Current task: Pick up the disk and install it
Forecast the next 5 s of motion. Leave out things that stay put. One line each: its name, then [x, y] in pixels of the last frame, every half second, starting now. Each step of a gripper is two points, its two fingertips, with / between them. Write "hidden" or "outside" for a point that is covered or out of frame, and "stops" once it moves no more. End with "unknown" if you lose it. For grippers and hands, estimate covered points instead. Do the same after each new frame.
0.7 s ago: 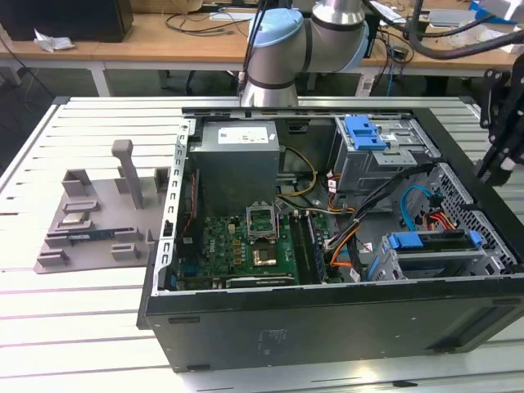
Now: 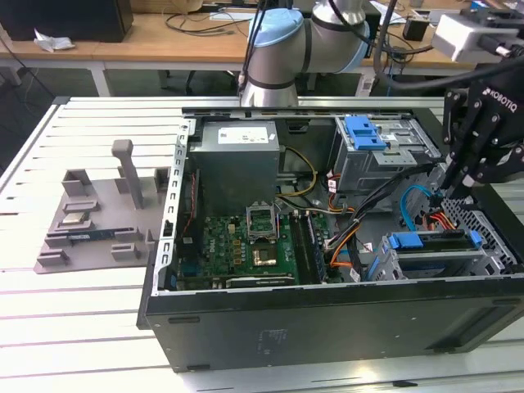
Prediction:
gripper: [451, 189]/[458, 198] [439, 196]/[446, 204] [436, 199]/[442, 206] [438, 201]/[441, 204] [443, 214]/[446, 218] [445, 220]/[448, 224] [444, 224]/[447, 227] [443, 227]/[446, 231] stops

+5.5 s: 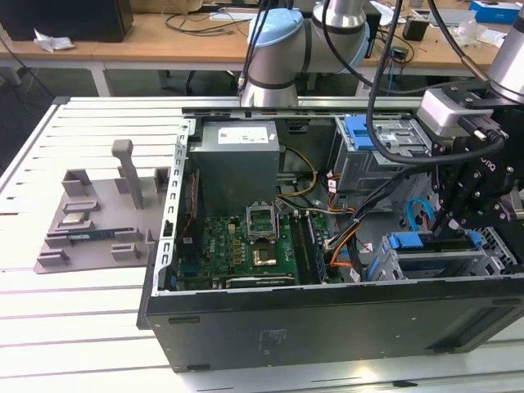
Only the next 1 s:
gripper: [442, 230]/[444, 234] [440, 229]/[446, 237] [445, 220]/[451, 228]

